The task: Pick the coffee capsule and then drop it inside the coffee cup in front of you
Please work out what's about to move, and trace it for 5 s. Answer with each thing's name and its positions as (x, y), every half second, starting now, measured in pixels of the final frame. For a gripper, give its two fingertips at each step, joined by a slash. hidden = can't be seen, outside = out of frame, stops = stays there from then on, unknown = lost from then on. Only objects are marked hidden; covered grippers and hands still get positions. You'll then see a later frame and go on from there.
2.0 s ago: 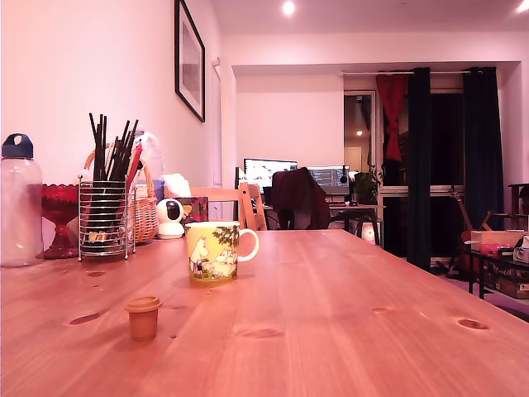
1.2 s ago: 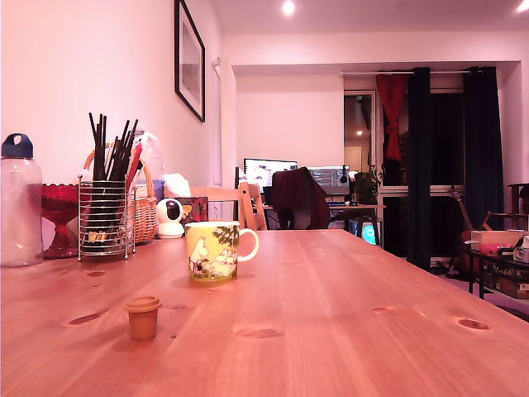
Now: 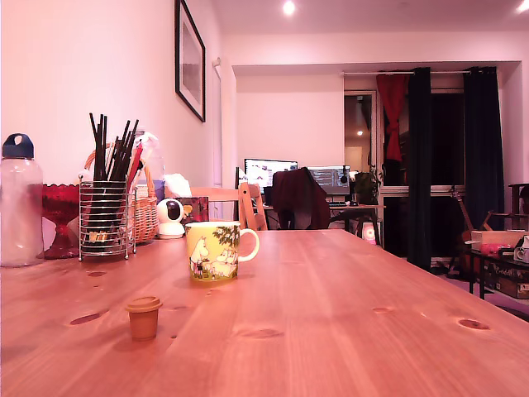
gripper: outside outside outside outside/(20, 233) outside/(34, 221) outside/(48, 236) (36, 243)/(82, 250) (59, 269)/(104, 279) (85, 301)/(127, 313) (119, 322)/(161, 334) (131, 320)/(168, 330)

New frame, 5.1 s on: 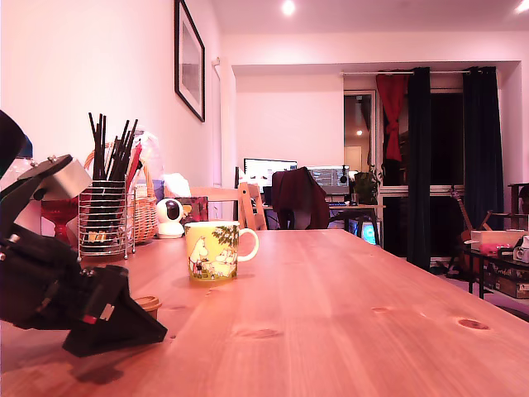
brown coffee capsule: (143, 318) (145, 315) (149, 290) (153, 249) (155, 200) (154, 169) (153, 170) (157, 173) (175, 175) (192, 178) (200, 186)
gripper: (134, 321)/(166, 329) (145, 324)/(155, 327) (149, 314)/(159, 317) (158, 228)/(168, 229) (163, 193)/(173, 193) (154, 175)/(165, 173) (154, 179)/(164, 178) (159, 171)/(169, 169) (189, 171)/(198, 169) (199, 177)/(208, 174) (205, 193)/(214, 191)

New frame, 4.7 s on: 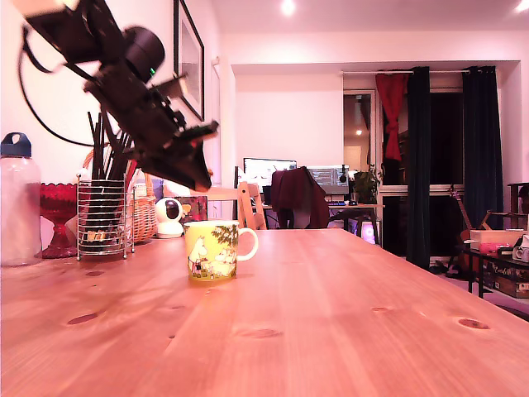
brown coffee capsule: (199, 179) (201, 191) (202, 203) hidden hidden hidden hidden hidden hidden hidden hidden
gripper: (201, 189)/(210, 187) (204, 203)/(213, 201) (202, 215)/(211, 213) (202, 215)/(211, 213) (198, 212)/(220, 207) (195, 218)/(216, 213) (209, 208)/(209, 208) (208, 158)/(208, 158) (209, 159)/(209, 159) (197, 131)/(197, 131) (170, 133)/(171, 133)

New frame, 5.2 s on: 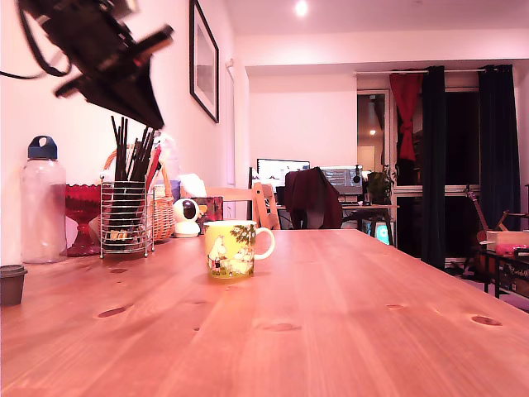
gripper: (161, 127)/(161, 127) (149, 160)/(149, 160) (128, 208)/(128, 208) (91, 235)/(91, 235) (25, 254)/(25, 254) outside outside outside outside outside outside

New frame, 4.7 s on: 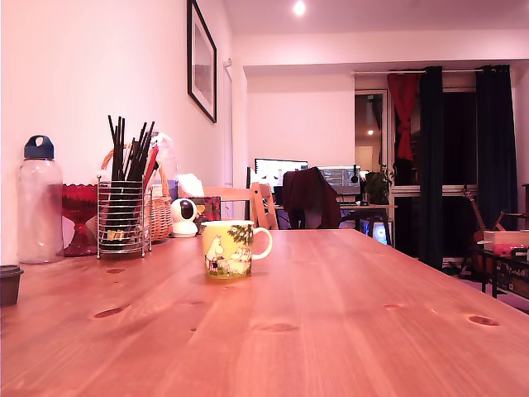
dark grey coffee capsule: (9, 285) (9, 285) (9, 285) (9, 285) (8, 284) (12, 277) (48, 249) (103, 203) (164, 176) (180, 176) (192, 161)
gripper: outside outside/(3, 273) outside/(23, 286) outside/(31, 287) outside/(27, 288) (4, 285)/(23, 285) (45, 251)/(61, 250) (104, 209)/(117, 207) (165, 181)/(177, 178) (185, 179)/(197, 176) (195, 174)/(207, 170)

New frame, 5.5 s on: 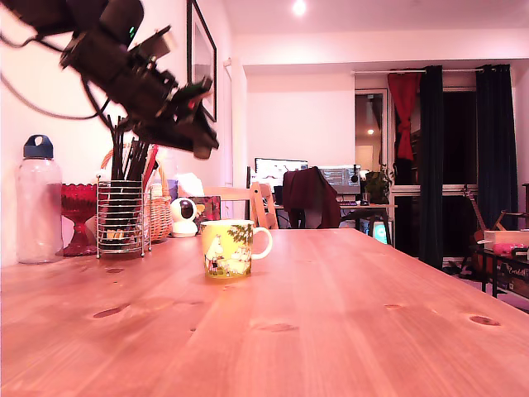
dark grey coffee capsule: (204, 143) (216, 156) (224, 177) (224, 208) (220, 208) hidden hidden hidden hidden hidden hidden
gripper: (203, 150)/(215, 146) (214, 182)/(226, 178) (226, 194)/(238, 191) (220, 215)/(233, 214) (219, 215)/(232, 214) (222, 210)/(236, 209) (212, 210)/(245, 207) (227, 192)/(238, 190) (234, 150)/(235, 150) (182, 152)/(182, 152) (105, 156)/(105, 156)

